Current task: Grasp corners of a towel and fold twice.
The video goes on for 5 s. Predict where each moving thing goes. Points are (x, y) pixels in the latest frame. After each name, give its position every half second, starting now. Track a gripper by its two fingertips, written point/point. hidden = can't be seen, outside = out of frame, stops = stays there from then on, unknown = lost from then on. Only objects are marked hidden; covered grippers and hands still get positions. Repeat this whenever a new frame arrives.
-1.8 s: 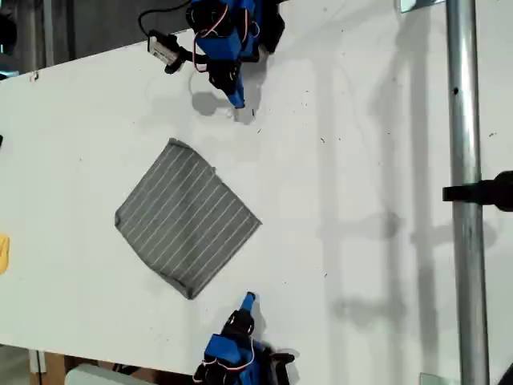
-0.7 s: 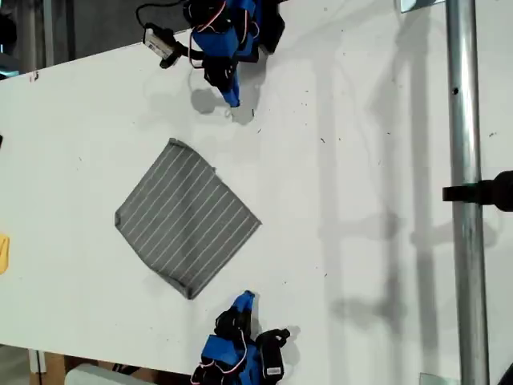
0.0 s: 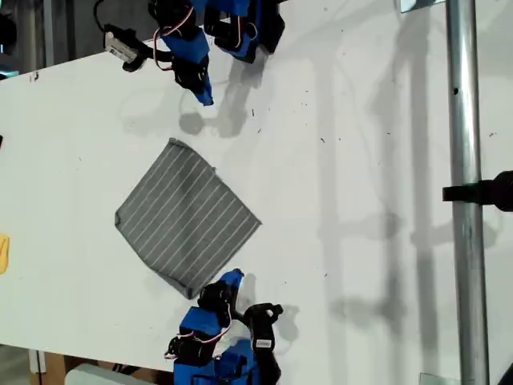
gray striped towel: (185, 218) (185, 218) (185, 218) (185, 218) (185, 215) (184, 212) (185, 212) (189, 214) (193, 217) (211, 217) (248, 214)
robot's left gripper: (238, 270)/(238, 270) (235, 249)/(235, 249) (237, 246)/(237, 246) (237, 245)/(237, 245) (236, 243)/(236, 243) (238, 235)/(238, 229) (236, 221)/(240, 205) (236, 225)/(239, 210) (238, 231)/(238, 231) (259, 241)/(259, 240) (303, 256)/(303, 256)
robot's right gripper: (206, 103)/(206, 103) (164, 118)/(164, 116) (145, 117)/(142, 94) (173, 135)/(168, 114) (175, 144)/(174, 142) (179, 149)/(179, 148) (180, 149)/(179, 149) (180, 150)/(180, 150) (182, 151)/(182, 150) (208, 154)/(208, 153) (249, 135)/(249, 135)

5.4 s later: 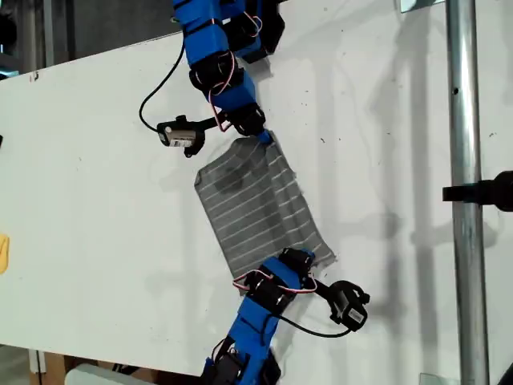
gray striped towel: (260, 211) (243, 225) (224, 236) (225, 234) (228, 231) stops
robot's left gripper: (311, 264)/(311, 264) (273, 286)/(274, 285) (236, 305)/(235, 304) (245, 299)/(245, 299) (255, 294)/(255, 292) (252, 305)/(249, 290) (250, 305)/(249, 302) (270, 302)/(270, 302) (272, 303)/(272, 303) stops
robot's right gripper: (264, 135)/(264, 135) (217, 158)/(217, 158) (177, 182)/(177, 182) (184, 175)/(184, 175) (205, 170)/(204, 170) (197, 158)/(189, 139) (184, 106)/(183, 77) (197, 96)/(202, 69) (185, 111)/(190, 86) (193, 152)/(195, 127) (202, 169)/(204, 145)

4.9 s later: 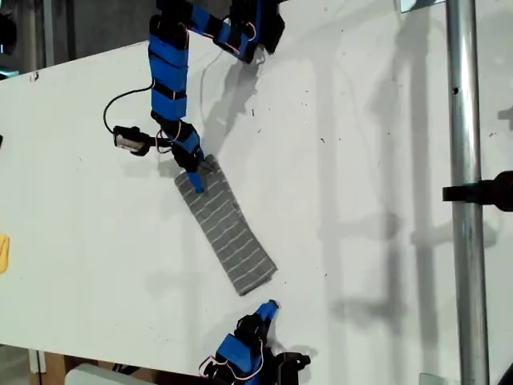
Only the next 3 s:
gray striped towel: (225, 225) (227, 233) (237, 203) (254, 158) (261, 180) (267, 206) (267, 208)
robot's right gripper: (199, 165)/(201, 141) (207, 178)/(207, 158) (214, 149)/(214, 149) (230, 101)/(230, 100) (250, 176)/(250, 176) (230, 193)/(230, 185) (235, 131)/(235, 130)

